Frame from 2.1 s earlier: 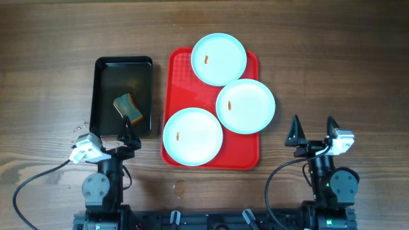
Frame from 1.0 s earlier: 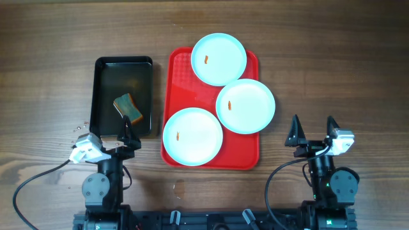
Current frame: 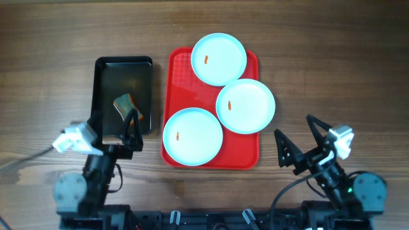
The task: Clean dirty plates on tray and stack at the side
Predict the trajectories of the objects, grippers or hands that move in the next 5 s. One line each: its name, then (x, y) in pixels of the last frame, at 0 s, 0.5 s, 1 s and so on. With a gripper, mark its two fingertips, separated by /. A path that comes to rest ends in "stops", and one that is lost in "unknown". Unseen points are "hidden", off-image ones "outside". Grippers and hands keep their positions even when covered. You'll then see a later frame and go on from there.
green and orange sponge: (128, 109) (128, 109) (129, 110) (129, 112) (132, 112) (134, 113) (134, 112) (152, 96) (211, 80) (232, 95) (239, 105)
robot's left gripper: (101, 109)/(134, 108) (121, 91)/(150, 85) (117, 118)/(139, 108) (123, 109)/(132, 105) (131, 112)/(131, 111) (132, 102)/(132, 102) (133, 114)/(133, 114) (148, 87)/(148, 87) (213, 80)/(213, 80) (238, 96)/(238, 96) (242, 107)/(242, 107)
robot's right gripper: (277, 130)/(307, 117) (276, 102)/(304, 101) (256, 113)/(273, 113) (238, 122)/(256, 120) (238, 122)/(256, 120) (238, 121)/(257, 120) (238, 121)/(257, 119) (257, 104)/(275, 107) (271, 103)/(281, 106) (271, 108)/(274, 109) (271, 108)/(273, 109)

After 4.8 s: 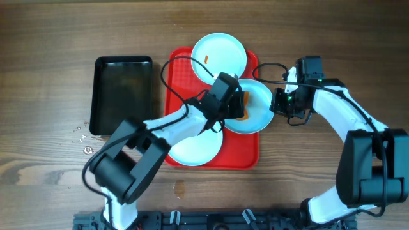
green and orange sponge: (242, 105) (235, 105) (225, 100) hidden hidden (127, 104) (130, 112) stops
light blue plate: (245, 106) (243, 105) (241, 103) (243, 103) (245, 102) (243, 97) (242, 94) (249, 88) (253, 85) (252, 85) (250, 87)
robot's left gripper: (243, 106)/(243, 106) (234, 105)/(234, 105) (218, 101)/(218, 101) (205, 89)/(206, 89) (161, 77)/(161, 77) (121, 97)/(121, 97) (128, 113)/(128, 113) stops
robot's right gripper: (271, 108)/(273, 109) (270, 108)/(271, 109) (269, 109)/(269, 109) (272, 110)/(272, 110) (275, 102)/(276, 102) (273, 95)/(274, 95) (267, 90)/(267, 90) (269, 83)/(269, 83) (269, 83)/(269, 83) (269, 83)/(269, 83) (263, 83)/(263, 83)

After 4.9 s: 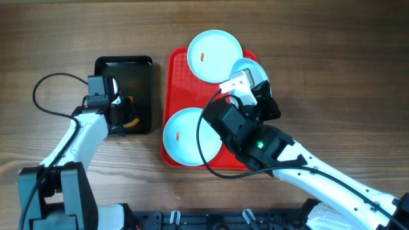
green and orange sponge: (130, 112) (130, 112) (130, 112) (131, 114) (132, 115) (132, 113) (131, 110) (130, 107) (134, 113) (136, 118) (139, 118)
light blue plate: (251, 86) (248, 89) (270, 88) (293, 94) (316, 101) (324, 105) stops
light blue plate: (192, 137) (192, 137) (192, 137) (192, 137) (192, 137) (192, 137) (192, 137) (192, 137) (204, 127) (213, 120) (214, 120)
robot's left gripper: (128, 113)/(128, 113) (128, 114)/(128, 114) (128, 114)/(128, 113) (128, 113)/(128, 113) (127, 114)/(129, 113) (124, 113)/(136, 109) (132, 116)/(132, 115) (128, 105)/(128, 105) (127, 109)/(130, 108) (131, 115)/(136, 113) (133, 109)/(133, 109)
robot's right gripper: (266, 83)/(266, 83) (265, 85)/(265, 85) (303, 84)/(303, 84) (355, 110)/(355, 110) (324, 96)/(336, 105) (237, 119)/(249, 115) (222, 129)/(232, 125) (220, 129)/(225, 127) (237, 120)/(238, 120) (240, 117)/(245, 116) (234, 121)/(241, 120)

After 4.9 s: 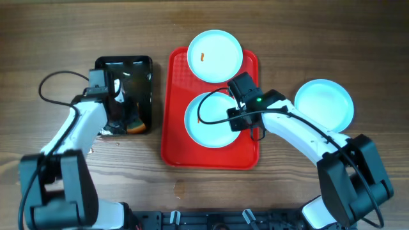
green and orange sponge: (135, 120) (157, 111) (180, 102) (194, 103) (206, 108) (212, 116) (206, 115) (195, 115) (174, 107) (121, 102) (128, 116)
light blue plate: (213, 120) (218, 121) (222, 122) (221, 122) (219, 122) (219, 122) (217, 121) (210, 121) (218, 123) stops
robot's left gripper: (134, 116)/(134, 116) (156, 97)/(156, 97) (177, 96)/(177, 96) (201, 105)/(201, 105) (209, 105)/(209, 105) (215, 114)/(215, 114) (204, 111)/(204, 111) (188, 111)/(188, 111) (167, 101)/(167, 101) (118, 96)/(118, 96) (125, 117)/(129, 115)
robot's right gripper: (235, 121)/(242, 119) (237, 125)/(243, 125) (247, 117)/(255, 116) (245, 124)/(249, 124) (245, 123)/(247, 123) (245, 123)/(247, 123) (244, 123)/(245, 123) (240, 124)/(240, 124) (247, 125)/(247, 125) (245, 121)/(246, 121) (243, 123)/(244, 123)

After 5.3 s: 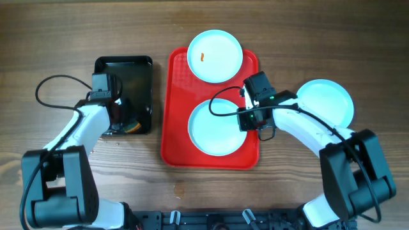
light blue plate: (217, 127) (223, 106) (222, 103) (223, 104) (219, 105) (222, 101) (219, 102) (269, 93) (321, 105) (324, 106) (324, 106)
robot's right gripper: (245, 123)/(245, 123) (253, 96)/(253, 96) (246, 96)/(246, 96) (243, 98)/(243, 98) (239, 99)/(239, 99) (241, 95)/(241, 95) (240, 95)/(240, 95) (294, 97)/(295, 97) (348, 119)/(353, 124) (281, 87)/(290, 89) (228, 70)/(241, 68)

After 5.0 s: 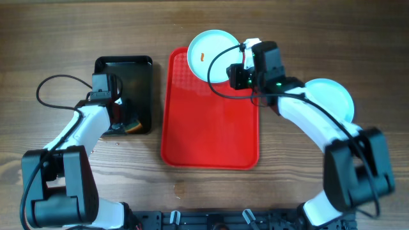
green and orange sponge: (132, 122) (132, 122) (132, 122) (132, 122) (132, 122) (133, 122) (133, 121) (135, 119) (129, 112) (133, 122) (178, 98)
light blue plate: (215, 56) (213, 72) (214, 93) (217, 119) (216, 117) (215, 114) stops
robot's left gripper: (127, 118)/(131, 116) (127, 118)/(131, 117) (127, 119)/(131, 117) (127, 119)/(131, 117) (127, 119)/(131, 117) (129, 119)/(133, 117) (125, 117)/(134, 113) (133, 115)/(133, 115) (126, 104)/(126, 104) (131, 119)/(131, 119) (175, 87)/(175, 87)
robot's right gripper: (228, 70)/(241, 68) (232, 71)/(240, 71) (246, 95)/(247, 95) (236, 100)/(244, 100) (239, 114)/(246, 112) (240, 117)/(240, 117) (237, 110)/(243, 110) (238, 110)/(244, 109) (238, 110)/(244, 109) (240, 110)/(245, 109) (242, 110)/(243, 110)

